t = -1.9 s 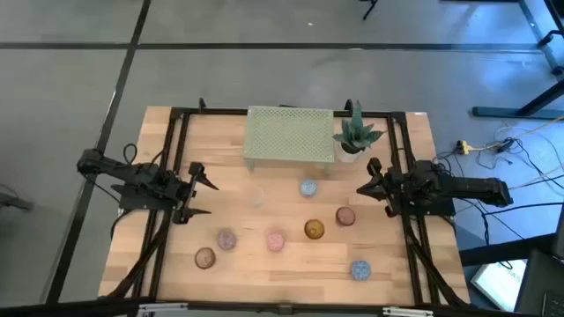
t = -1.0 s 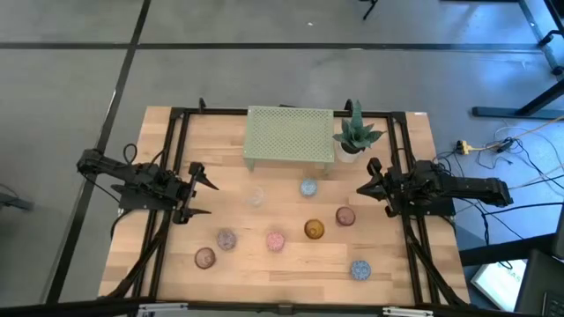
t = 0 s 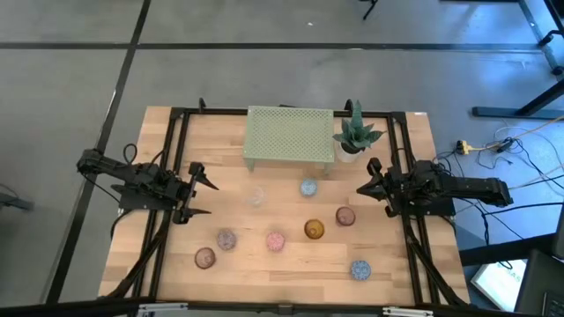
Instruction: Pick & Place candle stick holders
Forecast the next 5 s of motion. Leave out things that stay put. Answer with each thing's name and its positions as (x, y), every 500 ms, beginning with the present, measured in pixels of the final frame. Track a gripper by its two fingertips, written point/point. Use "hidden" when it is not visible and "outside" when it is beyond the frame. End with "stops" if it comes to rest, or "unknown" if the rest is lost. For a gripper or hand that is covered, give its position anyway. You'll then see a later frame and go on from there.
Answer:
robot's left gripper: (219, 191)/(211, 213) (219, 191)/(211, 213) (219, 191)/(211, 213) (219, 191)/(211, 213) (218, 183)/(213, 206) (211, 162)/(212, 185) (209, 157)/(211, 181) (214, 162)/(215, 184) (218, 178)/(216, 190) (226, 172)/(226, 186) (229, 174)/(229, 188)
robot's right gripper: (357, 192)/(357, 191) (357, 192)/(357, 191) (357, 192)/(357, 191) (357, 189)/(357, 188) (372, 175)/(372, 173) (364, 189)/(360, 178) (355, 190)/(351, 179) (350, 194)/(347, 184) (346, 201)/(343, 191) (345, 213)/(342, 203) (345, 211)/(343, 206)

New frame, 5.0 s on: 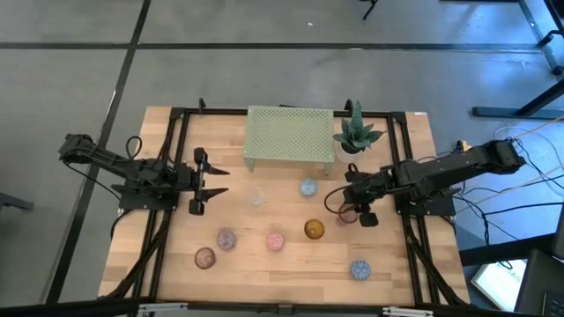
mauve glass candlestick holder: (347, 216) (348, 216) (338, 186) (322, 141) (322, 121) stops
robot's right gripper: (345, 211)/(343, 206) (344, 209)/(344, 208) (335, 176)/(335, 174) (320, 131)/(320, 130) (322, 114)/(323, 113) (322, 113)/(323, 112) (322, 113)/(323, 112) (320, 117)/(320, 114) (321, 116)/(322, 112) (324, 116)/(325, 108) (327, 115)/(329, 105)

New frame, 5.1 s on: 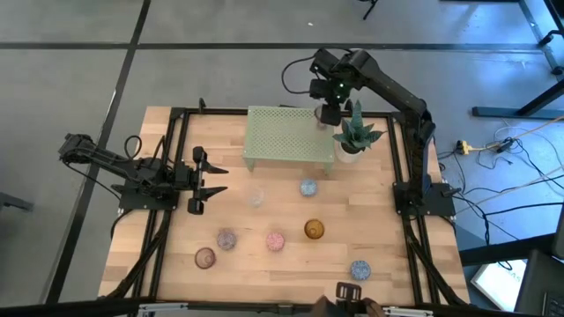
amber glass candlestick holder: (315, 229) (315, 229) (315, 229) (315, 229) (315, 228) (317, 228) (318, 227) (320, 206) (322, 179) (325, 152) (325, 147)
robot's right gripper: (326, 112)/(328, 103) (319, 116)/(321, 106) (312, 183)/(312, 171) (324, 232)/(324, 221) (318, 225)/(319, 214) (317, 223)/(318, 213) (317, 218)/(317, 217) (321, 207)/(321, 206) (325, 168)/(325, 167) (326, 142)/(327, 140) (327, 141)/(327, 140)

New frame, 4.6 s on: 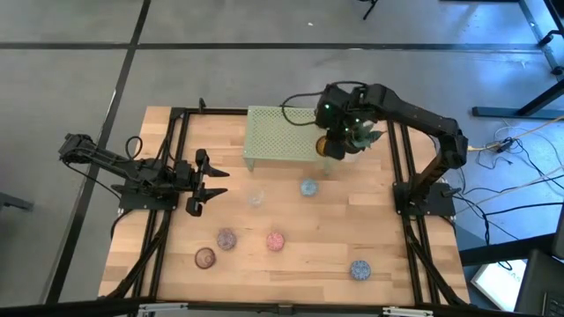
robot's left gripper: (230, 175)/(228, 189) (230, 176)/(228, 189) (230, 176)/(228, 189) (230, 175)/(228, 189) (230, 175)/(228, 189) (230, 175)/(228, 189) (230, 175)/(228, 189) (230, 176)/(228, 189) (230, 176)/(229, 190) (237, 178)/(236, 191) (254, 179)/(255, 193)
robot's right gripper: (327, 139)/(327, 138) (326, 141)/(326, 139) (325, 141)/(325, 138) (325, 139)/(327, 132) (325, 139)/(327, 133) (325, 139)/(327, 133) (325, 139)/(327, 132) (325, 133)/(327, 127) (323, 143)/(324, 137) (333, 199)/(330, 191) (338, 207)/(336, 200)

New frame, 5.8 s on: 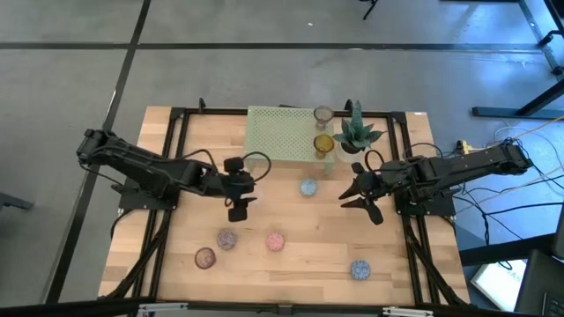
clear glass candlestick holder: (255, 196) (255, 196) (255, 196) (255, 196) (255, 196) (255, 196) (255, 196) (256, 199) (264, 205) (273, 182) (282, 159)
robot's left gripper: (254, 184)/(255, 197) (254, 182)/(256, 195) (254, 183)/(257, 195) (252, 180)/(255, 192) (252, 184)/(254, 193) (250, 184)/(252, 193) (252, 187)/(253, 193) (258, 192)/(258, 193) (267, 195)/(268, 196) (281, 187)/(281, 189) (281, 152)/(282, 153)

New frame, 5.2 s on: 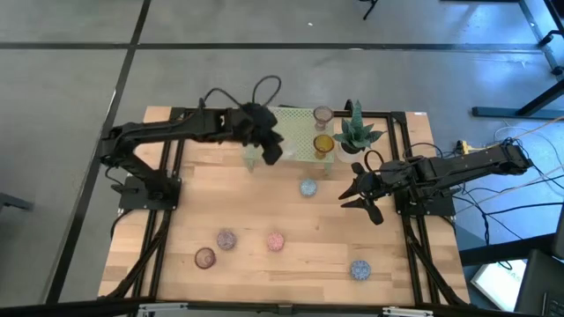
clear glass candlestick holder: (285, 150) (291, 138) (291, 137) (290, 136) (290, 136) (287, 137) (281, 137) stops
robot's left gripper: (282, 137)/(283, 138) (287, 123)/(287, 124) (286, 126)/(287, 127) (287, 124)/(288, 126) (286, 126)/(287, 126) (284, 128)/(285, 128) (272, 130)/(273, 130) (275, 125)/(278, 128) (277, 118)/(279, 123) (264, 141)/(265, 148) (264, 149)/(265, 155)

